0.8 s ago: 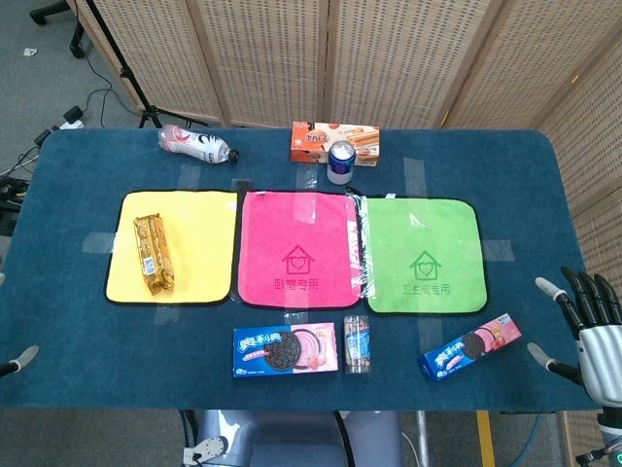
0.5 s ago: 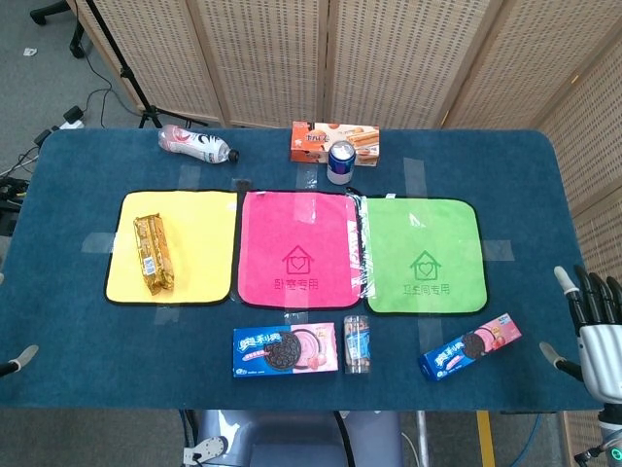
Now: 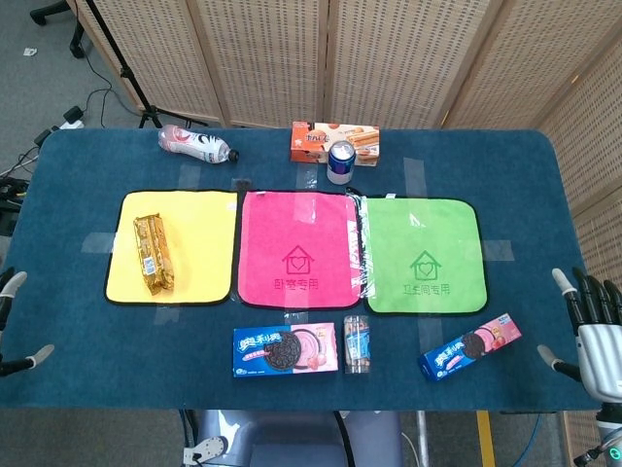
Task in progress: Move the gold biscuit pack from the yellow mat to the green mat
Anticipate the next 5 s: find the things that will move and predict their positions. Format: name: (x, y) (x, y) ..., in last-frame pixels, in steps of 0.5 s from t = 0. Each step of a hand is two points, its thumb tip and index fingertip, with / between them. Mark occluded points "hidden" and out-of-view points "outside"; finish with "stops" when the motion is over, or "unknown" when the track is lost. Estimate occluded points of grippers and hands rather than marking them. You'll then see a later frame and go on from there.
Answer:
gold biscuit pack: (154, 254) (154, 254) (154, 254) (170, 251) (195, 247) (231, 247) (272, 253) (306, 261) (313, 263) stops
left robot hand: (52, 346)/(25, 274) (69, 283)/(84, 246) (107, 257)/(124, 228) (139, 250)/(151, 221) (172, 243)/(181, 212) (212, 241)/(222, 210) (256, 246)/(266, 217) (292, 253)/(303, 224) (273, 238)/(285, 205) (171, 214)/(184, 175) (48, 246)/(62, 199)
right robot hand: (539, 346)/(554, 270) (536, 343)/(554, 266) (541, 341)/(562, 263) (546, 340)/(568, 261) (548, 340)/(571, 261) (549, 339)/(573, 260) (551, 339)/(575, 259) (551, 339)/(575, 259) (550, 339)/(574, 260) (539, 339)/(559, 262) (470, 320)/(456, 256)

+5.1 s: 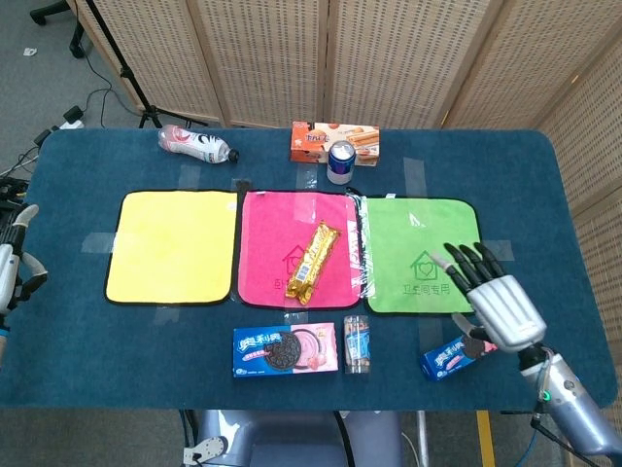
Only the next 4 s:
gold biscuit pack: (313, 263) (313, 263) (313, 263) (313, 263) (337, 257) (385, 249) (417, 240) stops
left robot hand: (23, 255)/(37, 206) (23, 270)/(23, 219) (40, 294)/(18, 228) (52, 306)/(20, 230) (56, 307)/(25, 231) (63, 311)/(35, 235) (66, 314)/(40, 238) (62, 321)/(37, 246) (54, 330)/(28, 255)
right robot hand: (454, 315)/(431, 255) (339, 297)/(326, 272) (281, 282)/(266, 270) (286, 275)/(271, 263) (326, 270)/(314, 257) (380, 266)/(367, 251) (411, 266)/(398, 248) (431, 277)/(418, 238) (494, 309)/(497, 236)

